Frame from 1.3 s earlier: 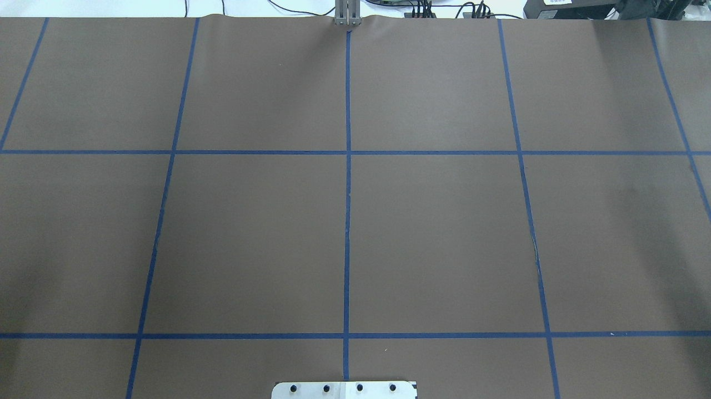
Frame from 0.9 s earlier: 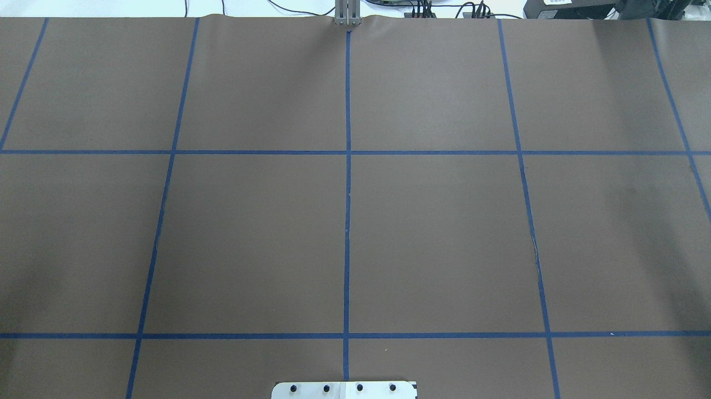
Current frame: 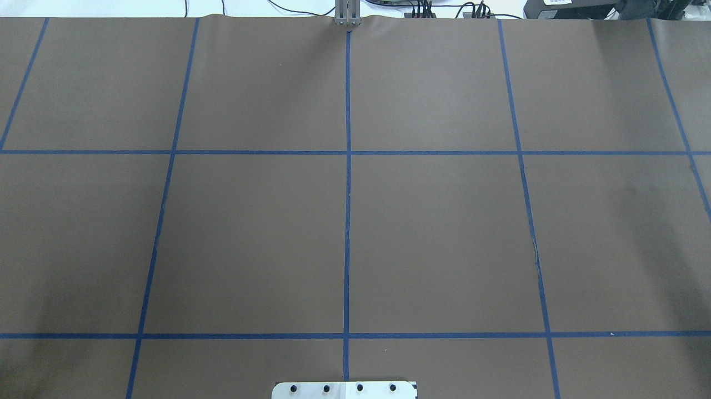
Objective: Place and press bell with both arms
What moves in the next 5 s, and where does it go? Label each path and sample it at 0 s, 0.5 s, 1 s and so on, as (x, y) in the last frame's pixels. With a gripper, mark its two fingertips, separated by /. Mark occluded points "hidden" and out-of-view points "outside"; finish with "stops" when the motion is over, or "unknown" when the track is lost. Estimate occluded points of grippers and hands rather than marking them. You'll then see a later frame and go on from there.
light blue call bell: hidden hidden (61, 362) (109, 315) (181, 268) (277, 232) (343, 211) (349, 215) (350, 220) (351, 224) (350, 227)
robot's left gripper: outside outside (45, 371)/(68, 375) (103, 314)/(127, 314) (172, 266)/(200, 262) (277, 227)/(309, 221) (332, 213)/(361, 203) (338, 220)/(364, 208) (337, 222)/(363, 211) (339, 229)/(365, 218) (338, 232)/(364, 221)

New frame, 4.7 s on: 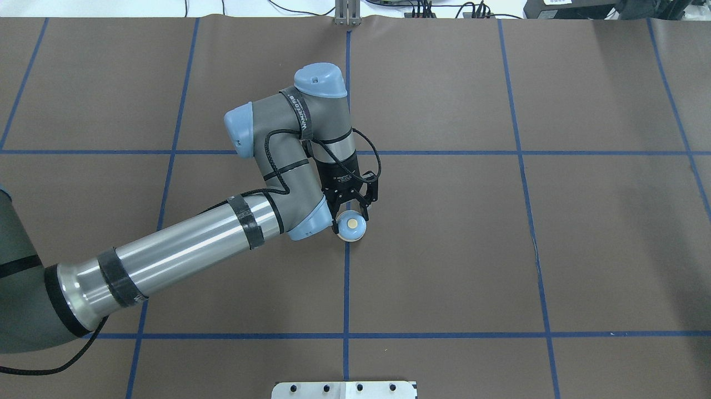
robot's left gripper: (339, 231)/(365, 220) (337, 232)/(363, 221) (334, 231)/(362, 220) (328, 229)/(365, 213) (303, 201)/(343, 182) (217, 181)/(259, 163) (92, 181)/(136, 176) outside/(11, 188) outside outside outside
robot's right gripper: outside outside outside outside outside (626, 141)/(667, 137) (505, 152)/(548, 157) (406, 195)/(440, 200) (367, 213)/(367, 213) (345, 212)/(345, 212) (343, 216)/(343, 216)

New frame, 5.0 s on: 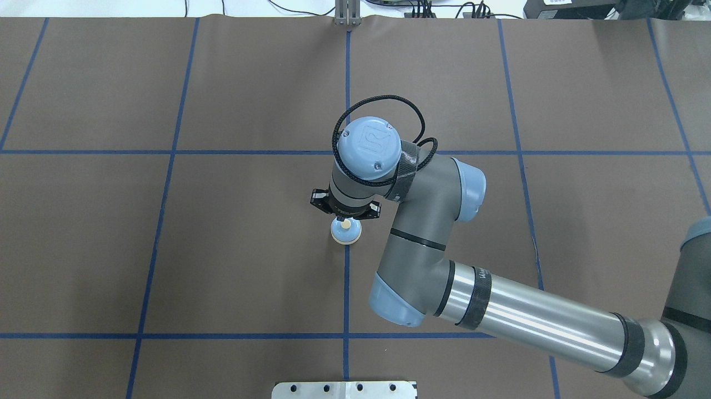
robot's right gripper: (343, 216)/(343, 216) (344, 223)/(344, 223) (348, 225)/(348, 225) (350, 224)/(350, 224) (395, 199)/(395, 199) (513, 187)/(513, 187) (666, 177)/(671, 176) outside outside outside outside

